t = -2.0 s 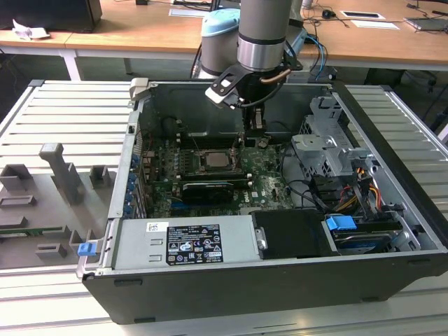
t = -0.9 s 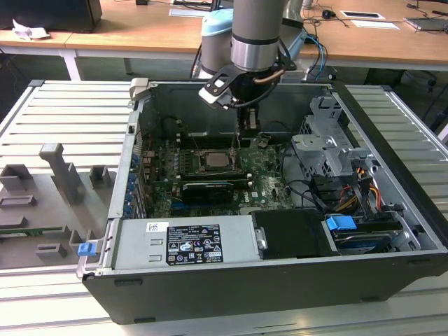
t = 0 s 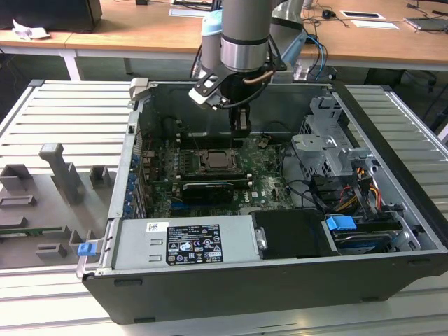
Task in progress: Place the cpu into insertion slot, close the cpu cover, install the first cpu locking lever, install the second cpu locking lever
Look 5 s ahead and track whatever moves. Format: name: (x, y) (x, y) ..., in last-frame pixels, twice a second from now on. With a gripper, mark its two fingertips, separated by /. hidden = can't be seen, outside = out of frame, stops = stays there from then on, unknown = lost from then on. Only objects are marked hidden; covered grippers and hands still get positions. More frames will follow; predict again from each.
metal cpu locking lever: (234, 157) (232, 157) (230, 158) (228, 159) (225, 161) (223, 163) (221, 164) (221, 164) stops
gripper: (235, 150)/(235, 150) (231, 154)/(231, 153) (230, 155)/(230, 155) (225, 159)/(225, 159) (220, 161)/(220, 161) (215, 162)/(215, 162) (212, 163)/(212, 162) (211, 163)/(211, 163) (210, 163)/(210, 163) (208, 164)/(208, 164) (207, 166)/(207, 166)

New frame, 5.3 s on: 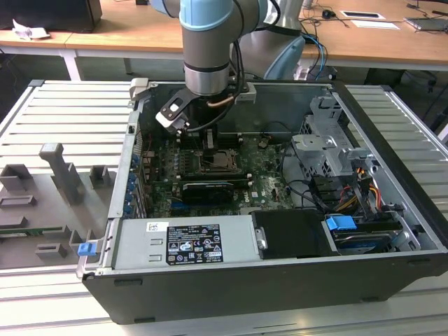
gripper: (208, 166)/(208, 166) (208, 164)/(208, 163) (210, 163)/(210, 163) (212, 163)/(212, 163) (214, 163)/(214, 163) (214, 163)/(214, 163) (215, 163)/(215, 163) (216, 163)/(216, 163) (216, 162)/(216, 161) (216, 160)/(216, 160) (217, 156)/(217, 156)

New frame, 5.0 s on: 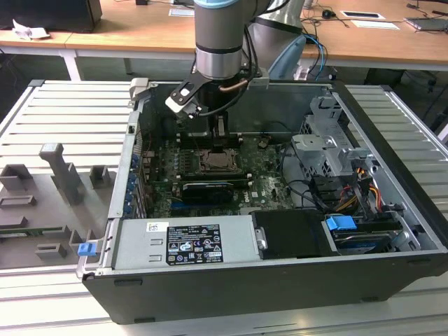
gripper: (217, 156)/(217, 156) (217, 147)/(217, 147) (218, 139)/(218, 139) stops

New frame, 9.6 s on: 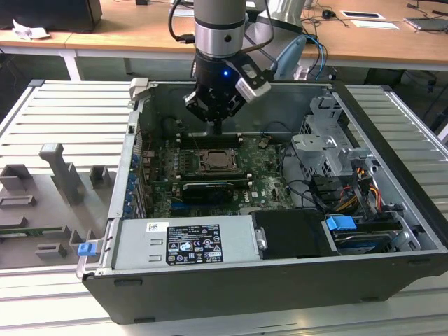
gripper: (216, 136)/(216, 136) (215, 136)/(215, 136) (213, 136)/(213, 136) (208, 136)/(208, 137) (202, 137)/(202, 137) (199, 137)/(199, 137) (194, 137)/(193, 137) (189, 137)/(189, 137) (186, 138)/(185, 138) stops

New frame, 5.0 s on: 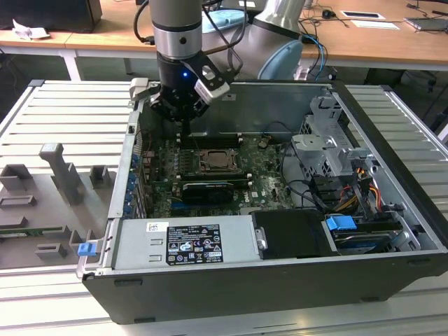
gripper: (185, 136)/(185, 137) (187, 137)/(187, 137) (191, 137)/(191, 137) (196, 136)/(195, 137) (198, 137)/(197, 137) (197, 138)/(197, 138) (198, 139)/(198, 139) (198, 139)/(198, 139) (197, 139)/(197, 139) (194, 140)/(194, 140) (191, 140)/(191, 140)

